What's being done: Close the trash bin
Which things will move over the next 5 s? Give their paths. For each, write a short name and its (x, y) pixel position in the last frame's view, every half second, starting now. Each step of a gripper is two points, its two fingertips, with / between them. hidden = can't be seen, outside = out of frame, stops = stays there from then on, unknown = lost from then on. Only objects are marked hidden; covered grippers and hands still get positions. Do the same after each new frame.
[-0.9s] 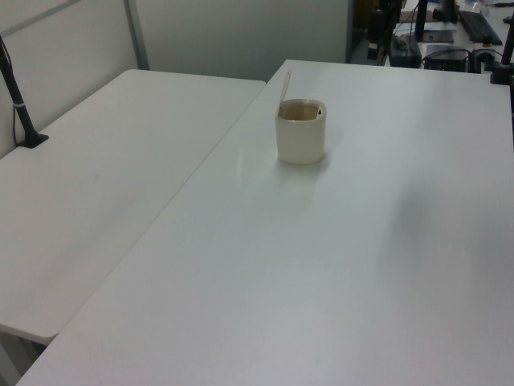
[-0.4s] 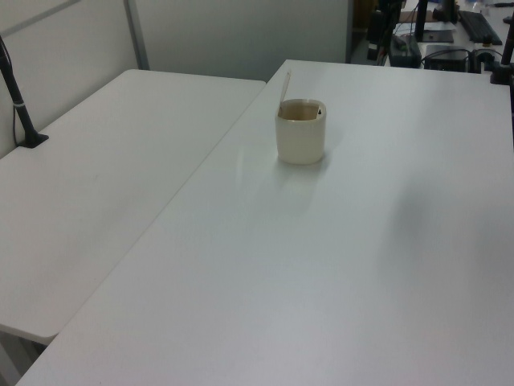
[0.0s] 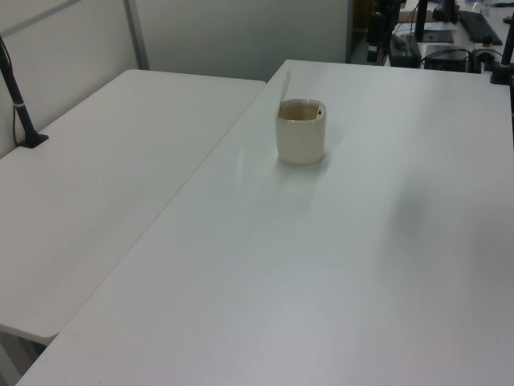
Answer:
white trash bin lid: (284, 92) (284, 92) (284, 92) (284, 92) (284, 92) (284, 92) (286, 91) (291, 95) (295, 102) (299, 108) (300, 110)
gripper: (383, 49)/(372, 61) (353, 50)/(342, 62) (312, 53)/(310, 53) (287, 49)/(287, 49) (277, 61)/(277, 61) (277, 70)/(277, 70) (281, 76)/(281, 76) (295, 80)/(295, 80) (308, 90)/(308, 90) (314, 105)/(314, 105) (314, 107)/(314, 107)

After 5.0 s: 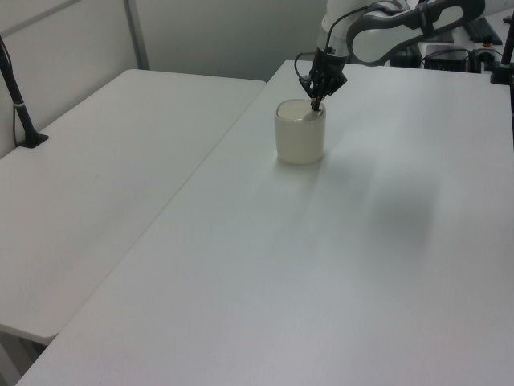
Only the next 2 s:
gripper: (314, 107)/(314, 107) (327, 73)/(327, 73) (372, 51)/(351, 56) (387, 50)/(364, 61) (382, 49)/(370, 64)

